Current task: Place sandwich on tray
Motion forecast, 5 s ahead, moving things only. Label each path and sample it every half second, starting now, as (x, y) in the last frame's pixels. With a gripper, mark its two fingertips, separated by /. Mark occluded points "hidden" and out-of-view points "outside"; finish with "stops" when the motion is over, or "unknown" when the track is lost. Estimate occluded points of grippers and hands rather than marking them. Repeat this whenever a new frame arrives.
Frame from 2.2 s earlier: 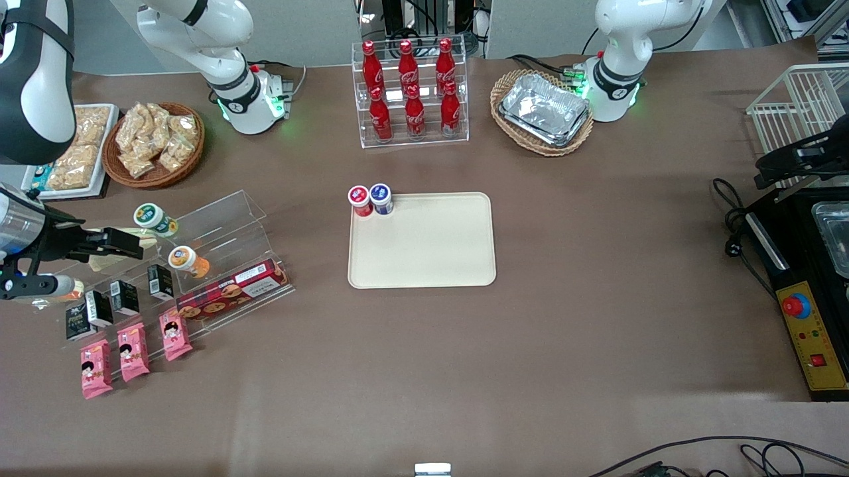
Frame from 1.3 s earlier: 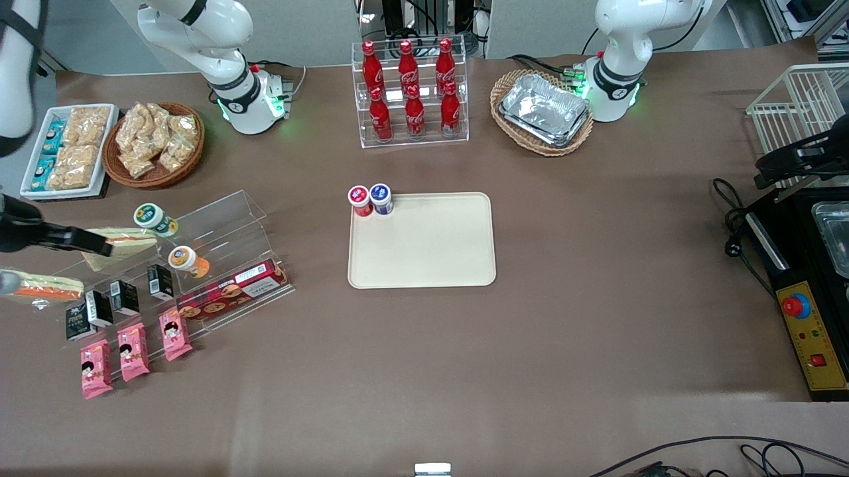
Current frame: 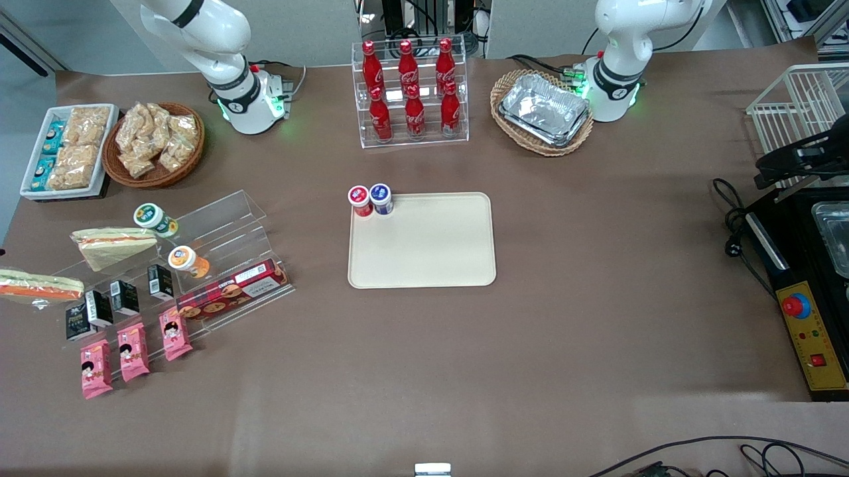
wrapped sandwich with orange filling: (38, 286) (38, 286) (38, 286) (38, 286) (38, 286) (38, 286) (38, 286) (38, 286) (38, 286) (30, 281) (22, 277)
gripper: outside/(1, 254) outside outside outside (14, 233)/(16, 276) (18, 236)/(18, 277) (12, 253)/(11, 293) (11, 262)/(9, 301) (17, 271)/(14, 309) (25, 283)/(28, 300) (7, 281)/(14, 295)

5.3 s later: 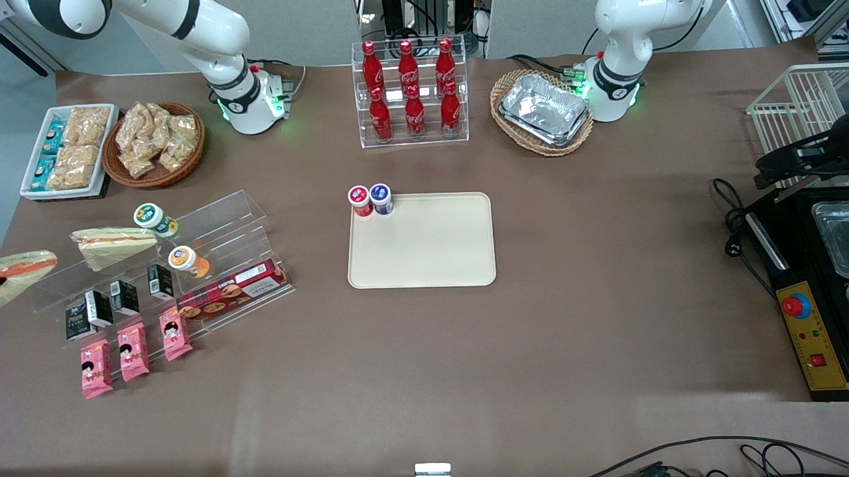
wrapped sandwich with orange filling: (17, 274) (46, 273) (114, 275) (247, 262) (370, 244) (402, 241) (416, 252) stops
gripper: outside/(1, 283) (21, 276)/(31, 277) (104, 280)/(115, 276) (233, 264)/(241, 256) (368, 244)/(370, 234) (412, 242)/(411, 233) (423, 257)/(422, 249) (430, 255)/(428, 248) (428, 259)/(425, 250) (424, 278)/(418, 248) (385, 289)/(390, 250)

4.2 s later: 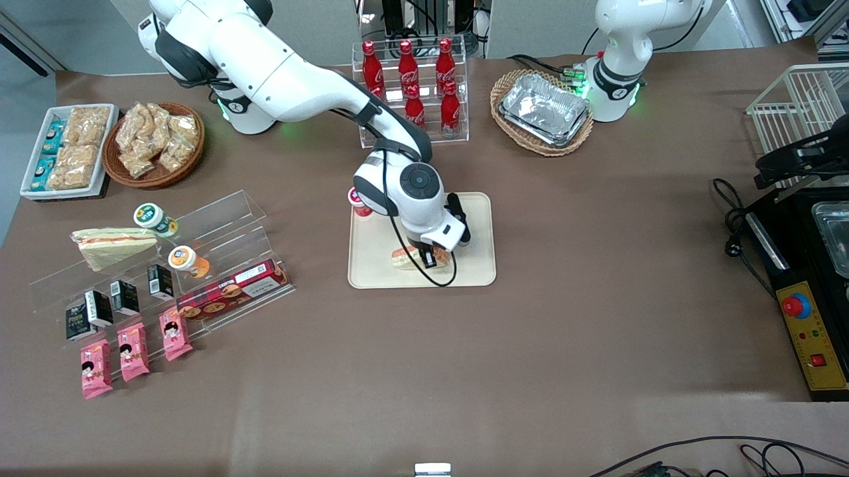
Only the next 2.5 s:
gripper: (428, 263)/(424, 249) (417, 283)/(414, 249) (358, 291)/(370, 252) (251, 279)/(290, 248) (176, 268)/(228, 253) (94, 247)/(149, 244)

